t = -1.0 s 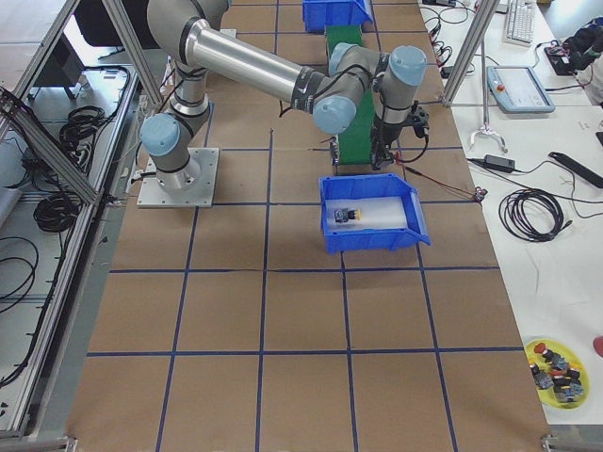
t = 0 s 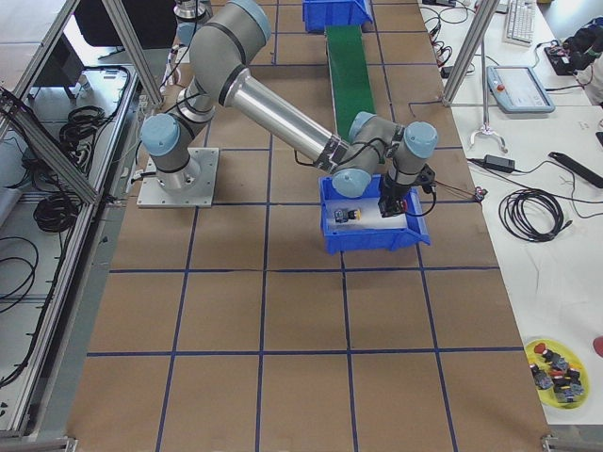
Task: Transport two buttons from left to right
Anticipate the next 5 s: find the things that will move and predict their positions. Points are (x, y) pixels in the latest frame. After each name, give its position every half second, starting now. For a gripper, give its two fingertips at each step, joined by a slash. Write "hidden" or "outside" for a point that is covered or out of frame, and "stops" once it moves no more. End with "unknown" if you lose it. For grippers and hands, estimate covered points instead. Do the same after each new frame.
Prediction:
red-capped push button: (394, 207) (391, 210) (387, 212) stops
robot's right gripper: (382, 206)/(385, 217) (376, 209)/(379, 220) (376, 208)/(379, 222) (379, 200)/(385, 222) (385, 168)/(394, 192) (367, 117)/(370, 139) (331, 70)/(331, 89) (312, 71)/(310, 89) (319, 64)/(318, 83) stops

